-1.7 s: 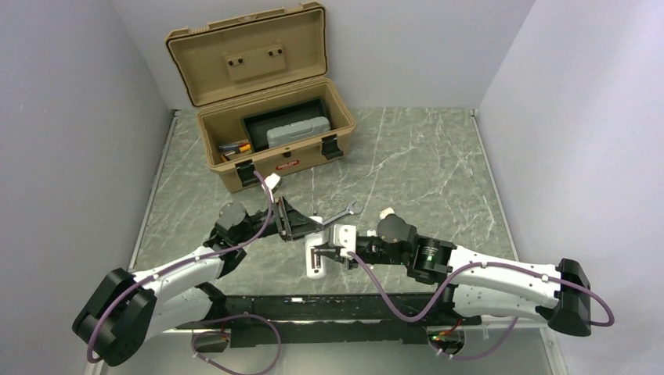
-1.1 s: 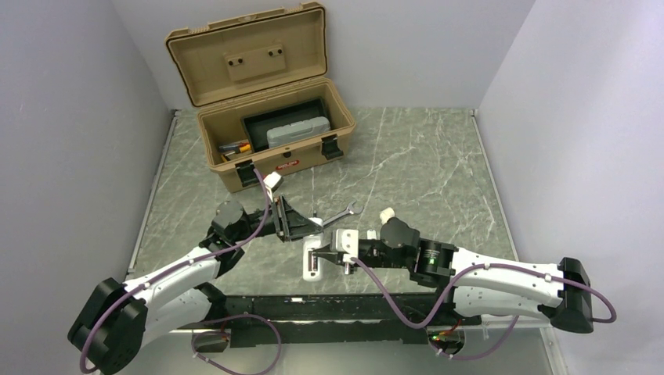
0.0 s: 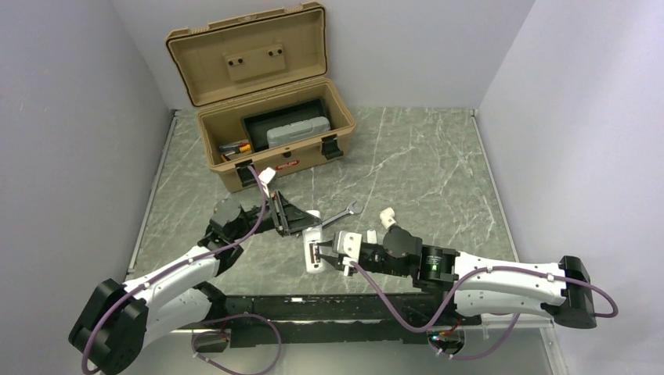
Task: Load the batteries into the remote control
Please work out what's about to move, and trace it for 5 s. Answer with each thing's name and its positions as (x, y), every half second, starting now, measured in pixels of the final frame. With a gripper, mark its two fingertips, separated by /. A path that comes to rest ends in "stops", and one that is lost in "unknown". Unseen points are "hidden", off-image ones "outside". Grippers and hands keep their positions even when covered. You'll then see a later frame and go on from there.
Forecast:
white remote control: (313, 242) (315, 239) (315, 239) (315, 239) (314, 238) (314, 239) (313, 239) (312, 240) (296, 234) (274, 230) (269, 234)
small dark battery: (312, 253) (315, 251) (315, 250) (315, 250) (314, 250) (314, 250) (312, 251) (311, 253) (297, 246) (277, 239) (271, 244)
robot's left gripper: (321, 221)/(321, 220) (321, 218)/(321, 217) (321, 217)/(321, 216) (322, 218)/(322, 217) (321, 217)/(321, 217) (320, 218)/(321, 217) (320, 218)/(321, 218) (318, 218)/(320, 218) (306, 216)/(308, 215) (270, 209)/(273, 207) (269, 216)/(272, 215)
robot's right gripper: (316, 253)/(317, 244) (320, 256)/(326, 238) (317, 251)/(331, 229) (326, 230)/(341, 220) (318, 248)/(328, 237) (316, 249)/(323, 241) (316, 248)/(319, 245) (312, 252)/(320, 241) (326, 223)/(343, 214) (312, 209)/(325, 207) (306, 219)/(316, 217)

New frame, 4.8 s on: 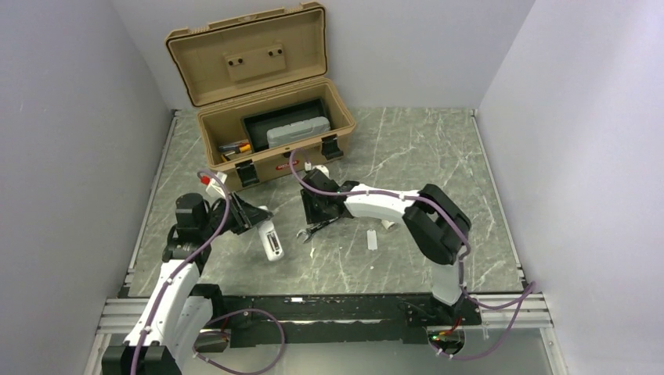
white remote control: (269, 234) (270, 235) (270, 236) (273, 234) (276, 232) (283, 231) (288, 228) (290, 231) (294, 232) (289, 234) (286, 236)
small dark battery: (271, 243) (272, 244) (272, 245) (275, 244) (278, 242) (285, 242) (291, 239) (292, 242) (295, 243) (291, 245) (288, 246)
robot's left gripper: (268, 215)/(271, 213) (270, 216)/(272, 215) (270, 217)/(273, 216) (271, 218)/(273, 217) (277, 213)/(279, 213) (288, 211)/(289, 211) (291, 208)/(292, 210) (293, 211)/(294, 211) (299, 212)/(299, 213) (293, 215)/(295, 215) (287, 218)/(290, 217)
robot's right gripper: (308, 220)/(318, 218) (308, 218)/(316, 216) (314, 217)/(317, 216) (323, 218)/(325, 217) (315, 229)/(317, 228) (317, 240)/(317, 238) (318, 243)/(319, 242) (319, 238)/(320, 236) (317, 241)/(318, 239) (325, 240)/(326, 238) (341, 261)/(343, 259)

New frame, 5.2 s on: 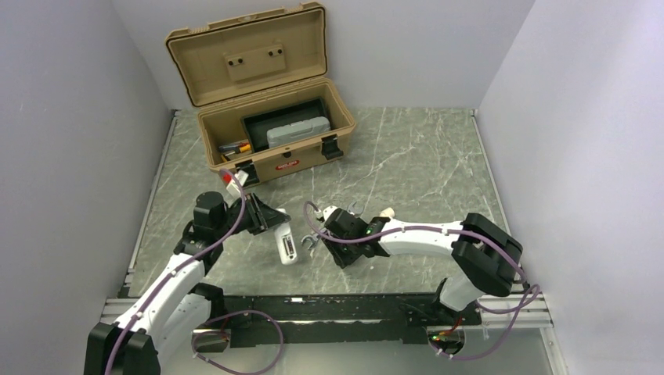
robot's right gripper: (337, 262)/(344, 256) (334, 253)/(347, 244) (334, 266)/(335, 266) (335, 272)/(335, 272) (336, 267)/(336, 267) (340, 265)/(341, 265) (345, 263)/(345, 263) (349, 257)/(349, 257) (344, 247)/(362, 244) (351, 229)/(363, 234) (357, 234)/(357, 234)

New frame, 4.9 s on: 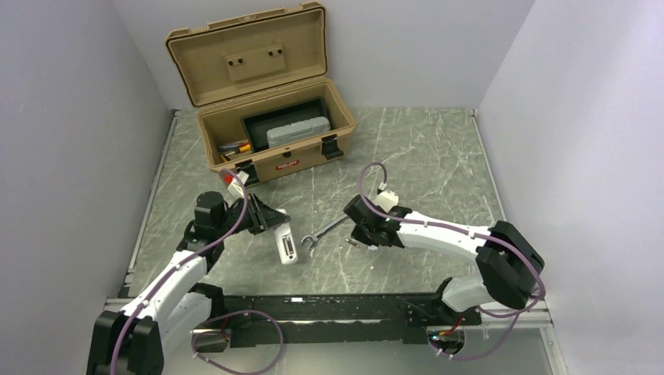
robot's right gripper: (358, 234)/(358, 234) (350, 234)/(350, 234) (344, 236)/(344, 236) (344, 243)/(344, 243) (349, 251)/(349, 251) (361, 255)/(362, 255) (362, 251)/(362, 251) (361, 244)/(361, 244) (360, 234)/(360, 234) (357, 219)/(358, 219) (358, 219)/(358, 219)

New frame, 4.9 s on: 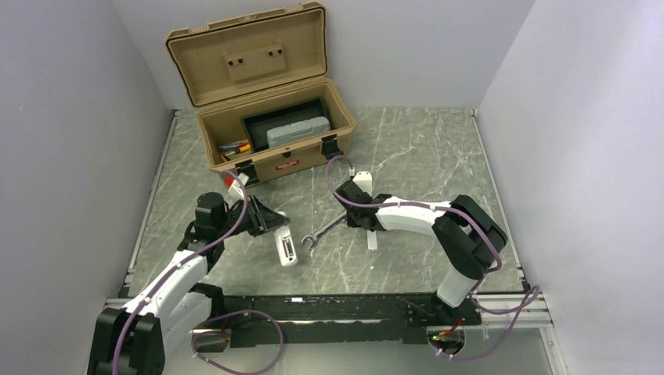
white remote control: (283, 239) (283, 239) (282, 239) (282, 239) (282, 238) (282, 238) (282, 238) (282, 238) (284, 237) (297, 236) (310, 233)
small dark battery: (285, 249) (285, 249) (284, 249) (284, 248) (284, 248) (284, 248) (284, 248) (284, 248) (286, 246) (299, 245) (313, 242)
robot's left gripper: (286, 221)/(289, 219) (286, 220)/(288, 219) (285, 220)/(288, 219) (285, 220)/(287, 219) (284, 220)/(287, 218) (284, 220)/(287, 218) (284, 220)/(287, 219) (284, 220)/(287, 219) (284, 219)/(287, 218) (303, 223)/(304, 221) (311, 214)/(313, 212)
robot's right gripper: (356, 218)/(357, 218) (346, 215)/(358, 218) (344, 215)/(356, 220) (347, 216)/(357, 220) (350, 219)/(353, 220) (346, 227)/(352, 227) (346, 226)/(352, 227) (346, 224)/(351, 224) (356, 229)/(357, 229) (328, 226)/(328, 225) (318, 235)/(318, 235)

